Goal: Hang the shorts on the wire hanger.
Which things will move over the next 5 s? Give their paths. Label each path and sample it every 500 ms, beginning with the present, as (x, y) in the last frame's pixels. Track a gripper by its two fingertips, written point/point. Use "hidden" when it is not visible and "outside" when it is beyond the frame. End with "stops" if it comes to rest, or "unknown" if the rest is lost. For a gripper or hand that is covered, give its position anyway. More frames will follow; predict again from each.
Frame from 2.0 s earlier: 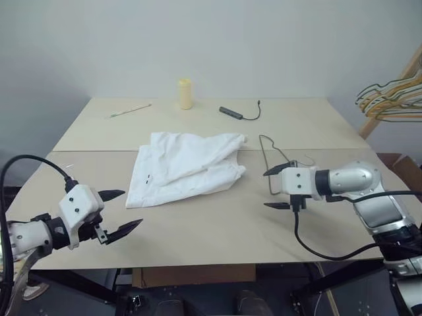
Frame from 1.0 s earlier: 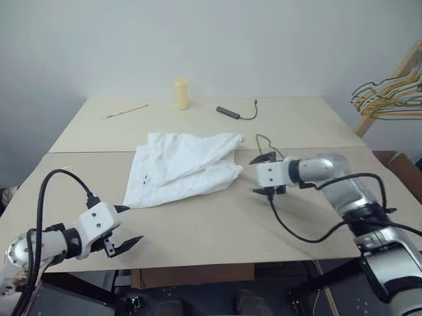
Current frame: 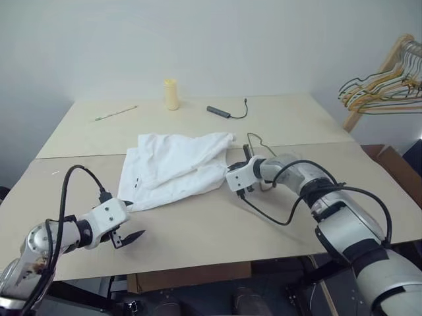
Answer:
white shorts: (175, 170) (174, 171) (174, 172) (169, 160) (168, 137) (166, 114) (175, 180) (170, 201) (171, 205) (170, 205) (165, 208)
green wire hanger: (266, 161) (263, 161) (260, 161) (256, 160) (257, 160) (258, 159) (257, 162) (262, 162) (265, 162) (265, 162) (263, 166)
left gripper: (133, 203)/(146, 230) (133, 204)/(141, 221) (134, 206)/(137, 211) (118, 184)/(120, 187) (101, 141)/(104, 145) (84, 98)/(87, 102) (120, 229)/(121, 232) (116, 263)/(116, 276) (119, 236)/(122, 268) (157, 184)/(166, 220) (158, 188)/(166, 222)
right gripper: (227, 167)/(229, 178) (228, 170)/(229, 177) (229, 173)/(229, 177) (229, 161)/(229, 163) (232, 136)/(232, 139) (235, 112)/(235, 115) (233, 189)/(234, 193) (242, 204)/(246, 216) (250, 186)/(255, 211) (256, 163)/(246, 174) (277, 180)/(270, 189)

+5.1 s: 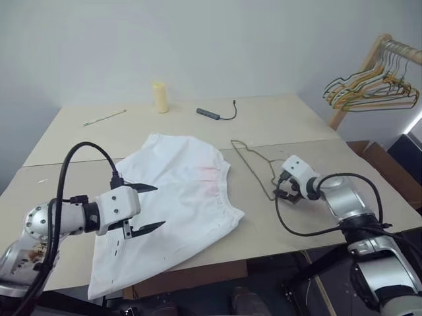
green wire hanger: (262, 167) (257, 168) (258, 167) (257, 161) (243, 129) (206, 95) (187, 100) (188, 110) (167, 104) (160, 100) (166, 101)
left gripper: (158, 188)/(166, 222) (163, 189)/(170, 223) (167, 191)/(175, 225) (167, 179)/(178, 210) (167, 136)/(181, 154) (174, 97)/(177, 99) (173, 97)/(175, 98) (172, 103)/(173, 104) (148, 102)/(150, 104) (137, 101)/(139, 104) (145, 101)/(147, 104)
right gripper: (280, 182)/(273, 192) (260, 163)/(246, 172) (256, 176)/(245, 184) (255, 176)/(252, 179) (246, 159)/(244, 161) (224, 141)/(222, 143) (212, 146)/(208, 152) (213, 142)/(202, 161) (233, 165)/(227, 189) (237, 178)/(238, 193) (221, 177)/(220, 188)

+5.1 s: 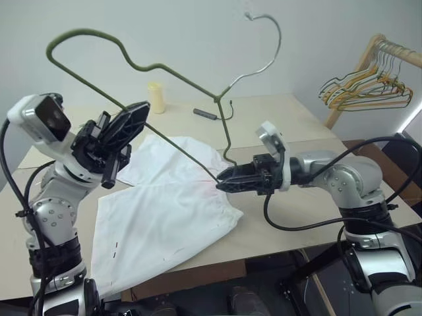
white shorts: (162, 210) (162, 210) (164, 209) (162, 210) (162, 210) (162, 210) (167, 205) (173, 200) (172, 200) (162, 209) (157, 216)
green wire hanger: (167, 101) (173, 100) (230, 134) (265, 179) (267, 191) (258, 192) (249, 177) (240, 162) (222, 149) (195, 152) (178, 166)
left gripper: (148, 101)/(150, 104) (154, 108)/(158, 114) (168, 158)/(181, 177) (171, 178)/(186, 200) (173, 178)/(188, 200) (173, 180)/(188, 203) (174, 180)/(189, 203) (174, 180)/(189, 203) (152, 140)/(169, 169) (128, 103)/(141, 140) (142, 143)/(145, 175)
right gripper: (216, 177)/(216, 187) (216, 182)/(215, 184) (251, 196)/(251, 198) (282, 222)/(282, 224) (285, 230)/(285, 232) (279, 230)/(279, 232) (269, 217)/(269, 219) (259, 204)/(259, 206) (247, 191)/(246, 194) (232, 187)/(232, 190) (223, 190)/(223, 194)

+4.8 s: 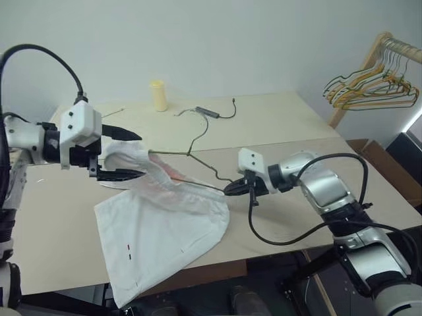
white shorts: (157, 216) (157, 217) (157, 218) (156, 220) (153, 221) (154, 221) (156, 220) (167, 220) (175, 213) (183, 206) (185, 208)
green wire hanger: (179, 165) (176, 167) (174, 168) (171, 170) (165, 164) (163, 168) (163, 169) (164, 171) (168, 173) (174, 163) (176, 165)
left gripper: (142, 139)/(146, 173) (140, 148)/(145, 175) (136, 156)/(145, 175) (133, 164)/(145, 175) (129, 159)/(141, 171) (126, 164)/(139, 175) (123, 165)/(137, 176) (124, 166)/(137, 177) (127, 168)/(139, 178) (135, 159)/(146, 170) (136, 160)/(148, 171)
right gripper: (224, 191)/(224, 194) (223, 188)/(223, 195) (223, 184)/(222, 196) (223, 180)/(222, 197) (229, 189)/(220, 207) (218, 197)/(210, 209) (222, 198)/(220, 200) (234, 190)/(233, 192) (235, 169)/(234, 171) (224, 152)/(223, 157) (220, 157)/(216, 167)

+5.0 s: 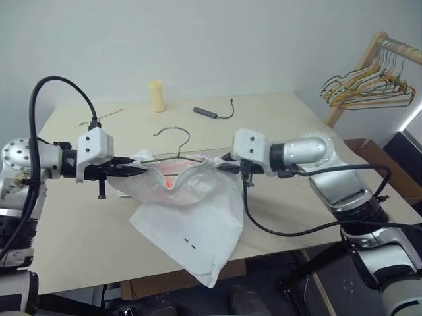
white shorts: (185, 208) (185, 209) (188, 211) (210, 200) (237, 188) (312, 170) (366, 162) (373, 162) (368, 166) (363, 169) (359, 168)
green wire hanger: (176, 165) (179, 166) (181, 167) (222, 157) (274, 146) (370, 130) hidden hidden hidden hidden hidden
left gripper: (136, 160)/(148, 171) (138, 161)/(151, 172) (140, 161)/(152, 172) (142, 138)/(156, 158) (144, 109)/(162, 141) (153, 113)/(169, 146) (158, 115)/(173, 148) (160, 117)/(174, 151) (161, 118)/(175, 153) (163, 119)/(177, 155) (156, 128)/(172, 160)
right gripper: (220, 157)/(216, 167) (220, 159)/(215, 178) (219, 163)/(210, 174) (252, 161)/(245, 170) (293, 159)/(288, 164) (346, 146)/(340, 149) outside outside outside outside (359, 36)/(326, 59)

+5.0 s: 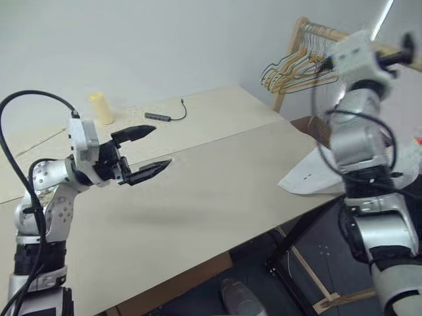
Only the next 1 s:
white shorts: (359, 168) (389, 196) (399, 216)
left gripper: (156, 128)/(172, 160) (137, 182)/(154, 207) (135, 195)/(154, 219)
right gripper: (359, 36)/(326, 59) (249, 130)/(231, 156) (228, 158)/(223, 184)

